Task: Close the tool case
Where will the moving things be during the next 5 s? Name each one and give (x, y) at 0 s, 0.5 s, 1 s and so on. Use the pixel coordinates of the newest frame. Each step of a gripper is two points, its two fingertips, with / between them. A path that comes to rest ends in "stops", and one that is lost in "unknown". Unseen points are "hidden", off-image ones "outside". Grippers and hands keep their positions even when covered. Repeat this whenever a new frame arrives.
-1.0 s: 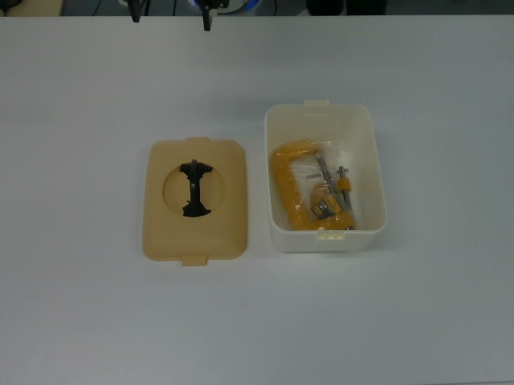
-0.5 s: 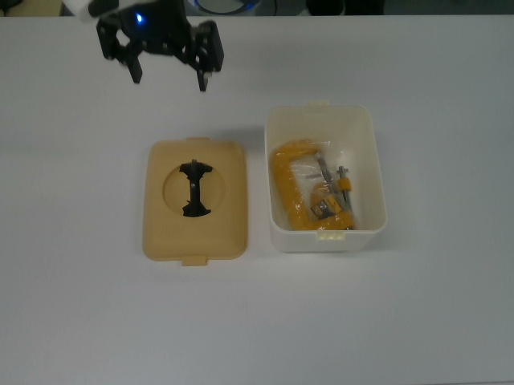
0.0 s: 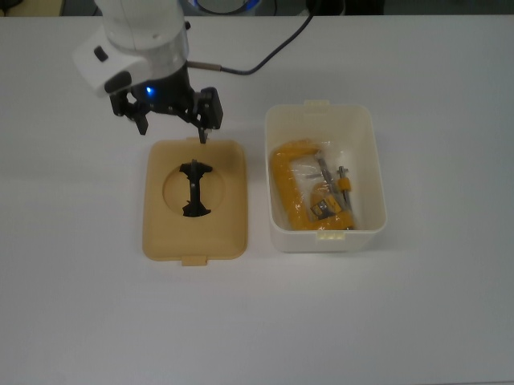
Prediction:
tan lid with black handle: (195, 199) (195, 199) (195, 199) (195, 199) (197, 199) (188, 194) (167, 161) (183, 161) (237, 160) (282, 154) (305, 153)
gripper: (147, 132)/(202, 140) (173, 163)/(224, 169) (178, 170)/(225, 175) (181, 181)/(214, 185) (192, 184)/(203, 185) (185, 179)/(191, 179) (161, 141)/(168, 142) (170, 134)/(177, 135) (236, 135)/(243, 135) (278, 128)/(284, 128) (310, 129)/(317, 130)

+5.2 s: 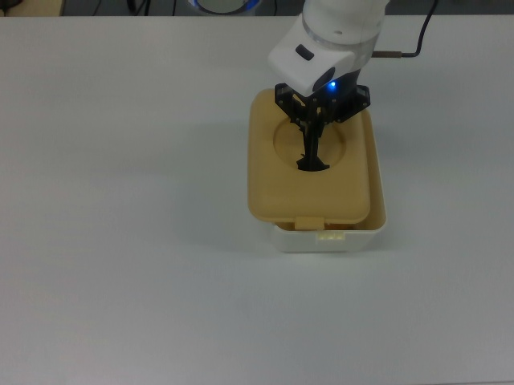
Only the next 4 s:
gripper: (310, 133)/(317, 133) (317, 135)/(324, 136) (309, 134)/(332, 136) (296, 128)/(348, 133) (279, 92)/(338, 100) (222, 59)/(282, 71) (159, 51)/(221, 63) (138, 48)/(200, 60) (126, 45)/(187, 59)

